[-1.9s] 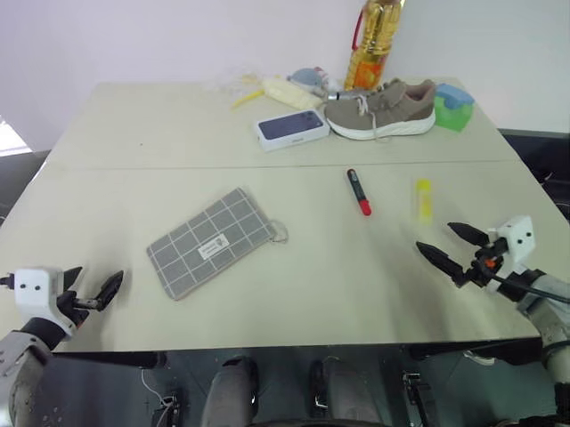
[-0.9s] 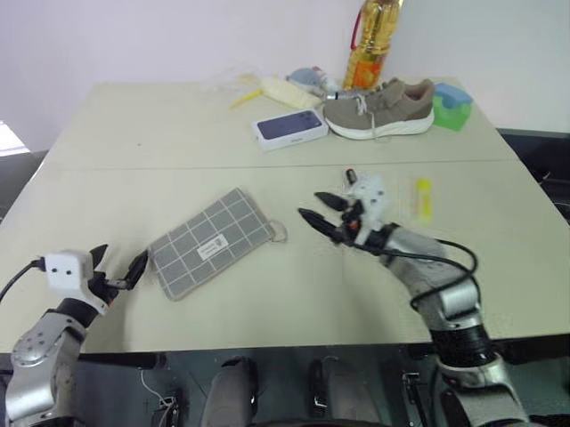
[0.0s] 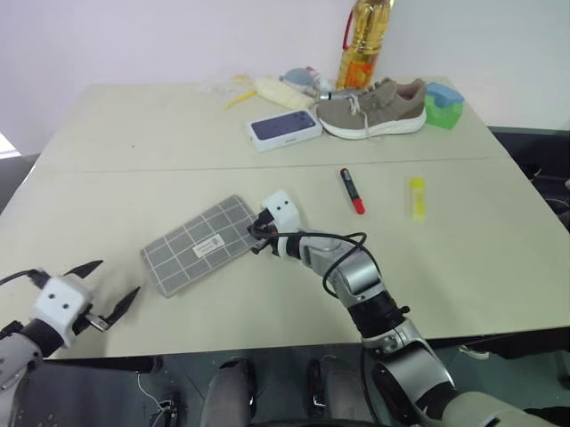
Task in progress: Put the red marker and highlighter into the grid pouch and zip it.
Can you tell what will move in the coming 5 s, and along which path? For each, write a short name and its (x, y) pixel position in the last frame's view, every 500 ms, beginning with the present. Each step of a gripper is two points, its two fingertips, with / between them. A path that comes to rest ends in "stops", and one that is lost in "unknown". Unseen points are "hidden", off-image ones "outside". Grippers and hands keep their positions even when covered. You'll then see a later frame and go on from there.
gray grid pouch: (206, 246) (206, 243) (224, 224) (257, 207) (272, 203) (283, 200) (293, 197) (286, 193) (278, 189) (272, 186) (271, 185)
red and black marker: (354, 190) (354, 190) (354, 190) (354, 190) (354, 190) (354, 190) (354, 190) (354, 190) (354, 189) (353, 187) (341, 191)
left gripper: (103, 261)/(140, 286) (168, 264)/(170, 278) (194, 244)/(191, 256) (227, 228)/(228, 237) (243, 224)/(244, 233) (253, 220)/(253, 229) (264, 217)/(263, 226) (258, 213)/(258, 222) (252, 210)/(253, 218) (248, 207)/(249, 215) (247, 207)/(249, 215)
right gripper: (248, 230)/(250, 227) (248, 230)/(250, 226) (274, 211)/(275, 207) (304, 204)/(327, 188) (297, 212)/(318, 196) (280, 221)/(292, 211) (264, 230)/(266, 226) (294, 220)/(298, 214) (331, 209)/(337, 198) (355, 200)/(361, 190) (347, 203)/(354, 195)

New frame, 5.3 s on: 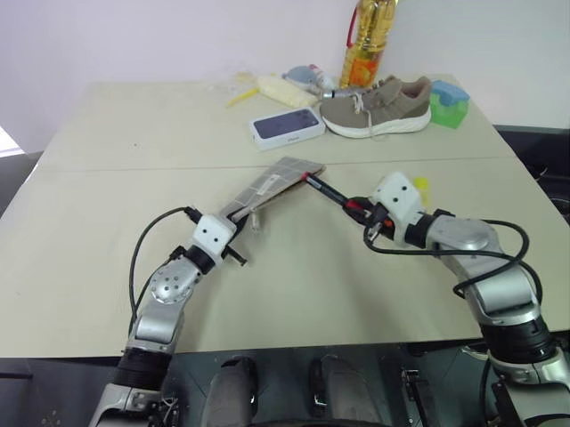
gray grid pouch: (271, 185) (281, 193) (294, 205) (301, 211) (302, 206) (301, 202) (296, 197) (291, 192) (293, 195) (301, 203) (307, 201)
red and black marker: (333, 194) (325, 205) (316, 216) (311, 222) hidden hidden hidden hidden hidden hidden hidden
yellow highlighter: (420, 198) (420, 198) (420, 198) (420, 198) hidden (415, 201) (384, 202) (354, 203) (346, 207) (332, 214) (325, 205)
left gripper: (247, 206)/(249, 214) (251, 211)/(254, 219) (261, 219)/(261, 228) (269, 225)/(268, 234) (271, 223)/(269, 232) (269, 217)/(269, 226) (263, 212)/(265, 221) (258, 207)/(260, 215) (259, 210)/(261, 218) (271, 219)/(271, 228) (271, 216)/(276, 224)
right gripper: (342, 206)/(349, 198) (334, 215)/(340, 205) (323, 222)/(327, 211) (330, 221)/(341, 203) (374, 214)/(397, 189) (401, 214)/(420, 194) (381, 216)/(395, 199) (360, 219)/(371, 204) (357, 222)/(365, 207) (343, 223)/(345, 206) (326, 212)/(341, 175)

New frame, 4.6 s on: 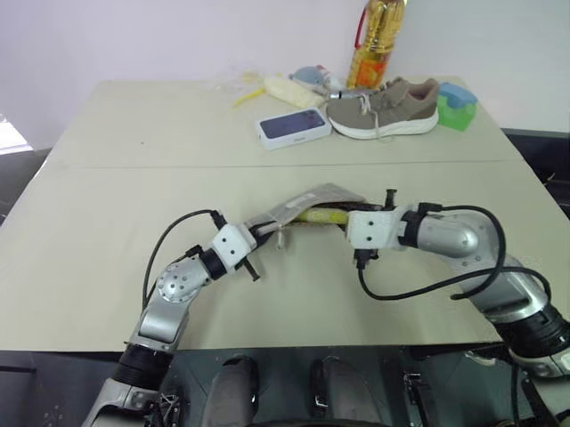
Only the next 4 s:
gray grid pouch: (305, 206) (307, 199) (326, 170) (317, 167) (313, 168) (315, 167) (307, 177) (300, 187) (292, 204)
yellow highlighter: (324, 215) (325, 202) hidden hidden hidden hidden hidden hidden hidden
left gripper: (275, 222)/(274, 231) (270, 214)/(276, 222) (284, 192)/(289, 197) (279, 193)/(284, 198) (274, 194)/(280, 199) (274, 193)/(280, 198) (267, 200)/(272, 203) (259, 208)/(264, 208) (252, 212)/(257, 226)
right gripper: (335, 223)/(335, 206) (324, 209)/(342, 167) (294, 224)/(319, 196) (284, 200)/(287, 197) (287, 213)/(301, 199) (265, 209)/(285, 191) (316, 194)/(328, 182) (367, 179)/(372, 173) (379, 187)/(388, 181)

